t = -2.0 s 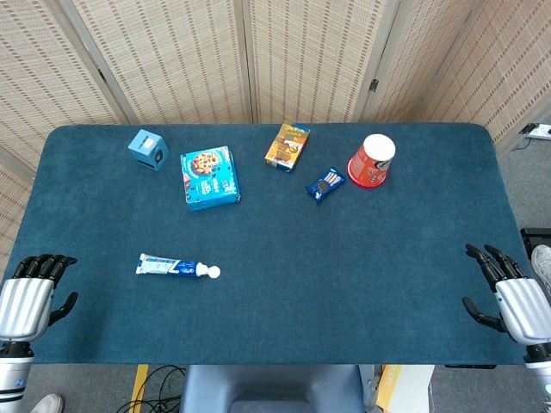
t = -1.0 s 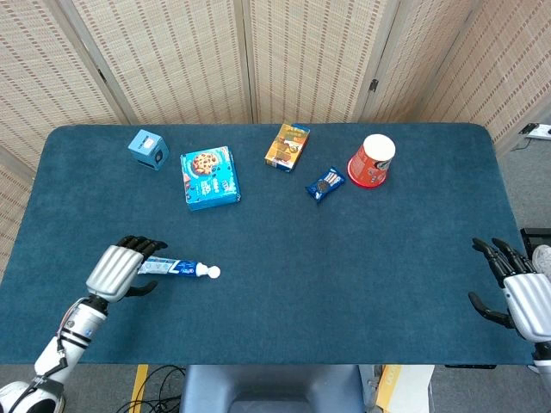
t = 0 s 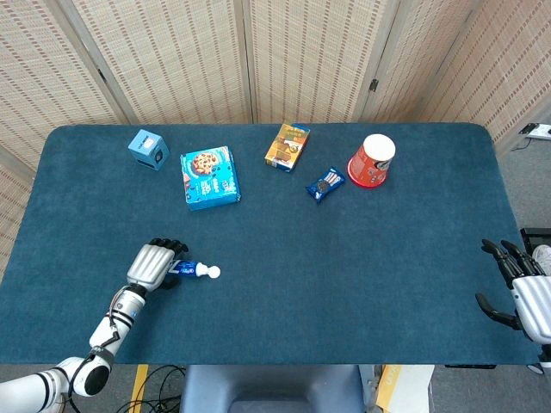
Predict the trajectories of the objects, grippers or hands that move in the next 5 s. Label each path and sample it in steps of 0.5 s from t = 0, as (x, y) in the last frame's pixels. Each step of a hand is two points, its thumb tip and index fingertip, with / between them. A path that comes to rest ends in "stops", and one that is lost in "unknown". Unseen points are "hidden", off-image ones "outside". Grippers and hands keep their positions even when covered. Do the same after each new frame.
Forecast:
blue and white toothpaste tube: (176, 267) (176, 267) (175, 265) (177, 257) (190, 248) (219, 253) (250, 259) (263, 261) stops
left robot hand: (177, 281)/(188, 250) (176, 278)/(183, 254) (174, 276)/(179, 256) (175, 267)/(178, 249) (186, 258)/(190, 240) (214, 262)/(220, 243) (246, 268)/(252, 248) (261, 271)/(267, 251) stops
right robot hand: (478, 295)/(482, 248) (480, 295)/(484, 249) (479, 295)/(484, 249) (467, 295)/(470, 248) (428, 291)/(422, 238) (370, 282)/(352, 223) (326, 273)/(302, 216) (311, 272)/(286, 216) (311, 273)/(287, 217) (309, 271)/(284, 216) (304, 274)/(277, 217)

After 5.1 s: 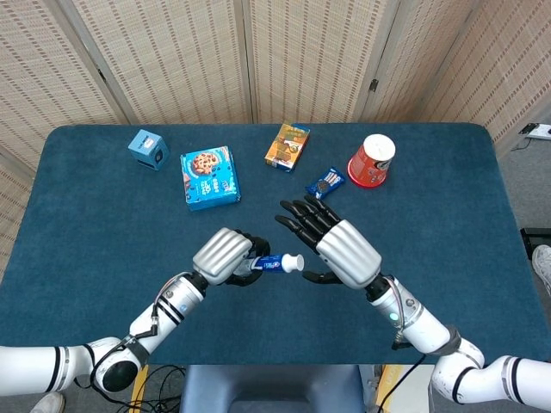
blue and white toothpaste tube: (261, 263) (259, 256) (267, 264) (273, 266) (275, 268) (277, 269) (277, 268) (277, 268) (275, 268) (274, 268) (271, 266)
left robot hand: (260, 272)/(267, 253) (257, 267)/(262, 246) (267, 273)/(269, 246) (273, 275)/(272, 245) (276, 276)/(273, 246) (278, 277)/(275, 246) (278, 276)/(275, 246) (279, 275)/(275, 247) (277, 275)/(274, 247) (277, 275)/(273, 247) (274, 272)/(269, 245)
right robot hand: (303, 274)/(275, 218) (301, 280)/(268, 221) (286, 283)/(252, 225) (283, 289)/(243, 229) (286, 290)/(242, 229) (289, 290)/(244, 228) (289, 296)/(247, 230) (287, 300)/(245, 234) (282, 300)/(240, 236) stops

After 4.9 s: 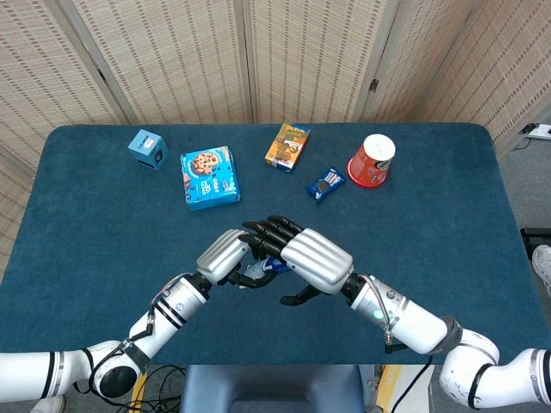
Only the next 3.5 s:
blue and white toothpaste tube: (271, 267) (269, 264) (259, 259) (236, 256) (225, 260) (215, 268) (214, 272) (214, 274)
left robot hand: (275, 273)/(269, 245) (271, 271)/(266, 245) (258, 267)/(261, 246) (231, 264)/(239, 247) (219, 268)/(231, 247) (212, 268)/(229, 229) (140, 245)/(144, 204) (85, 252)/(81, 214)
right robot hand: (281, 300)/(238, 237) (282, 299)/(240, 237) (298, 289)/(260, 223) (324, 281)/(292, 212) (337, 275)/(309, 206) (349, 270)/(325, 200) (397, 263)/(384, 195) (438, 273)/(437, 206)

